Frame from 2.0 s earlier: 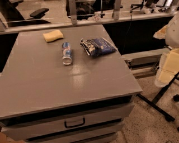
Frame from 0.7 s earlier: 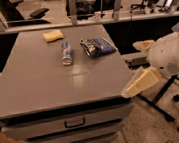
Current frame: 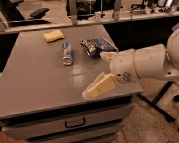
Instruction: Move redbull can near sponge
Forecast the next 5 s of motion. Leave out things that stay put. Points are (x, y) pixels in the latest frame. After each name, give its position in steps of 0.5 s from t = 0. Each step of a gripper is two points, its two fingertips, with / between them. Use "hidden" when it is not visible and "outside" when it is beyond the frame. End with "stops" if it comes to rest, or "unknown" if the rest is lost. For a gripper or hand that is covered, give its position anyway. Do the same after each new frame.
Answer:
robot gripper: (84, 96)/(101, 54) (81, 96)/(101, 54) (72, 96)/(94, 56) (62, 90)/(88, 54) (57, 83)/(84, 53) (54, 78)/(82, 49) (51, 72)/(80, 46) (49, 69)/(79, 46) (46, 65)/(78, 46) (45, 63)/(76, 46) (45, 63)/(73, 47)

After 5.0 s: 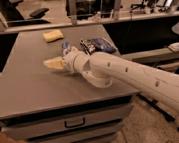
Red Bull can: (67, 53) (59, 53) (55, 53) (54, 52) (55, 50) (56, 49) (56, 49) stops
blue chip bag: (99, 47) (99, 47) (99, 47) (99, 47) (99, 47) (99, 47) (99, 47) (100, 47) (100, 47) (103, 46) (103, 46)
robot gripper: (45, 63)/(73, 47) (49, 59)/(64, 50) (51, 56)/(60, 50) (52, 53)/(59, 48) (58, 46)/(60, 45) (59, 44)/(61, 42) (60, 42)/(62, 40) (57, 47)/(72, 39) (55, 52)/(82, 38) (50, 59)/(83, 39) (46, 63)/(76, 42)

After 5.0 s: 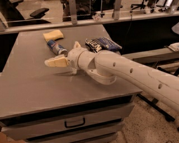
Red Bull can: (57, 48) (57, 48) (57, 48) (56, 49) (54, 47) (53, 45) (55, 42) (54, 43) (56, 42) (58, 42) (58, 42)
robot gripper: (46, 63)/(76, 42) (46, 61)/(74, 43) (46, 59)/(71, 43) (51, 54)/(63, 47) (51, 51)/(60, 46) (51, 48)/(60, 43) (51, 45)/(60, 41) (49, 47)/(61, 40) (45, 51)/(69, 39) (43, 56)/(75, 40) (43, 65)/(77, 46)

